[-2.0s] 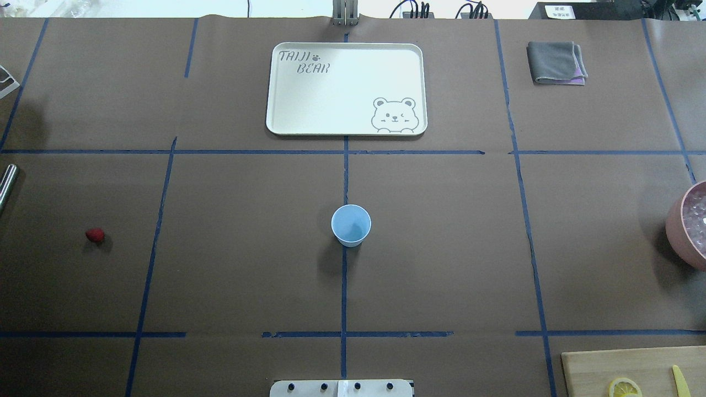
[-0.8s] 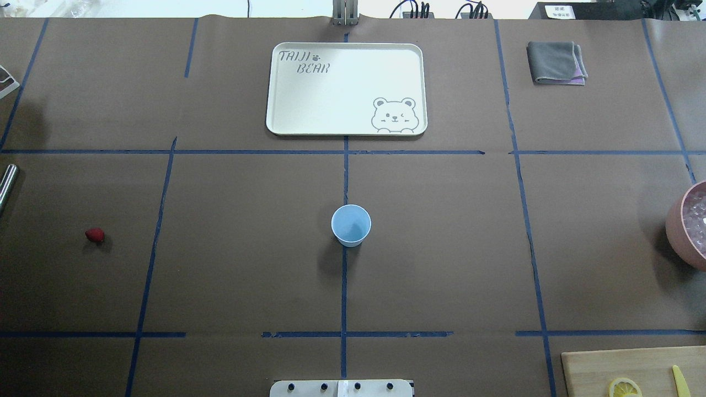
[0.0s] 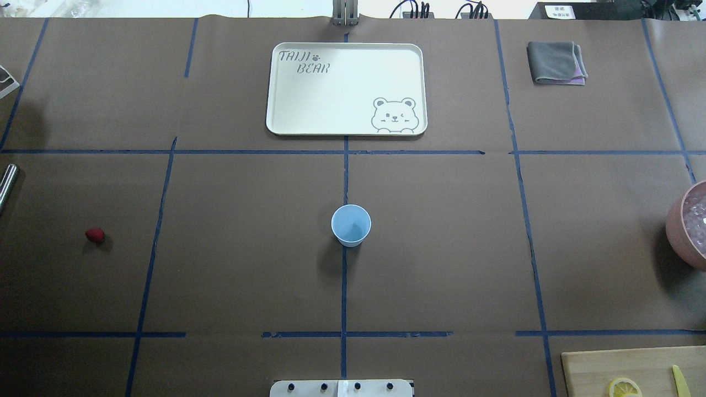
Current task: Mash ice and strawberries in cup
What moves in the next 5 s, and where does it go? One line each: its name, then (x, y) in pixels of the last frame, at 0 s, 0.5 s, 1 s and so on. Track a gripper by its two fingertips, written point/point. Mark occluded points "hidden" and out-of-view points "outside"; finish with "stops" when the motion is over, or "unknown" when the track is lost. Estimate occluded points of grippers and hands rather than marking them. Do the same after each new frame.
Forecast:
robot's right gripper: outside outside outside outside outside outside outside outside stops

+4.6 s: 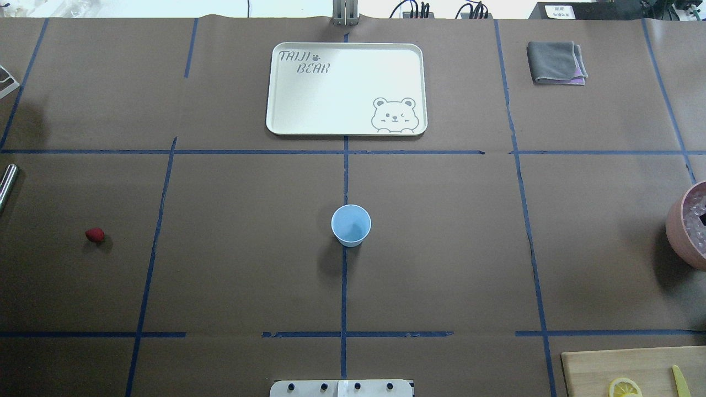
clear ice cube: hidden hidden (700, 199) (680, 146) (574, 126) (471, 158) (383, 197) (372, 206) (360, 215) (350, 224) (354, 229)
robot's right gripper: (704, 222)/outside outside (705, 205)/outside (685, 152)/(695, 150) (581, 127)/(591, 125) (453, 150)/(465, 150) (373, 200)/(385, 200) (342, 212)/(354, 212) (340, 214)/(352, 214) (344, 220)/(356, 220) (338, 221)/(361, 220)

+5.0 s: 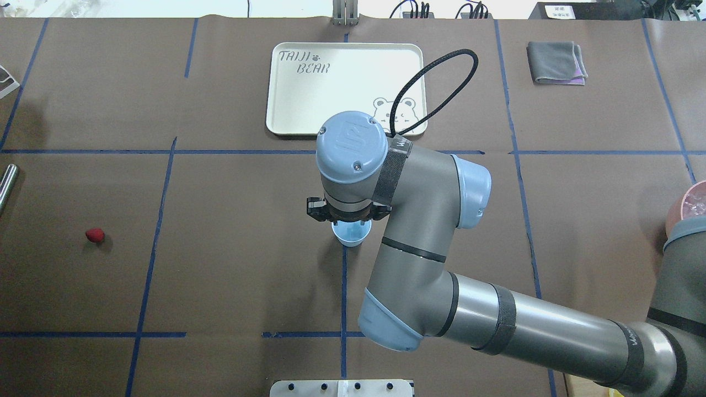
robot's right gripper: (338, 221)/(361, 220) (334, 197)/(376, 198) (415, 147)/(464, 149) (557, 144)/(608, 146) (669, 172)/outside outside outside outside outside outside outside

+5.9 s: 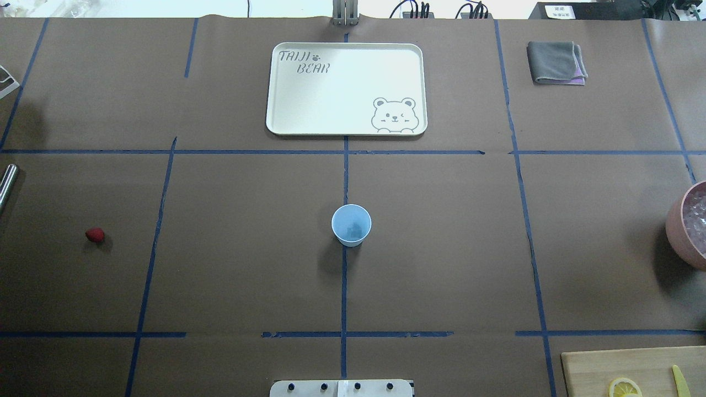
clear ice cube: hidden hidden hidden hidden hidden hidden (467, 176) (387, 198) (354, 207) (350, 215) (349, 222)
robot's right gripper: outside outside outside outside outside (596, 142)/(607, 141) (459, 174)/(471, 174) (379, 197)/(392, 197) (347, 206)/(359, 206) (342, 213)/(354, 213) (342, 218)/(357, 217)

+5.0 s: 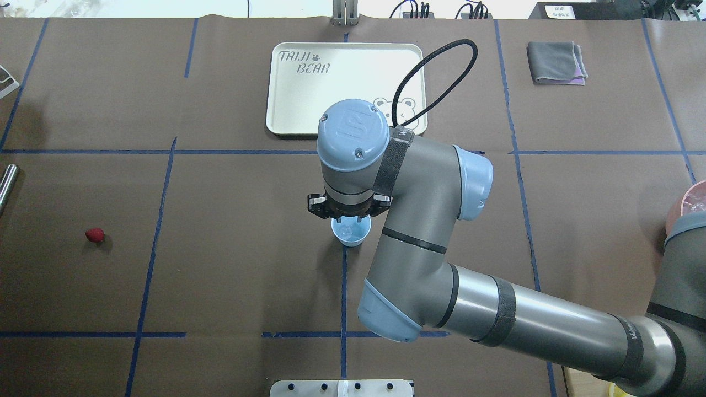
robot's right gripper: (342, 218)/(357, 217) (328, 215)/(371, 214) (379, 182)/(428, 183) (475, 172)/(526, 173) (573, 186)/(622, 182) (671, 207)/outside outside outside outside outside outside

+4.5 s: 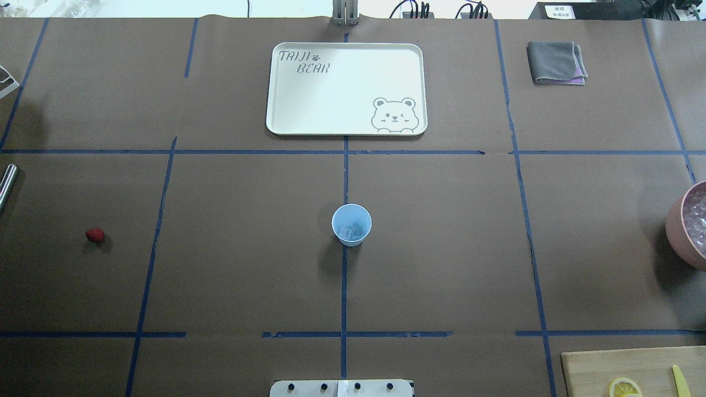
clear ice cube: hidden hidden hidden hidden hidden hidden hidden (618, 139) (496, 161) (414, 183) (379, 201)
robot's right gripper: outside outside outside outside outside outside outside (636, 144)/(647, 143) (487, 159)/(498, 159) (368, 198)/(380, 198) (343, 210)/(354, 210)

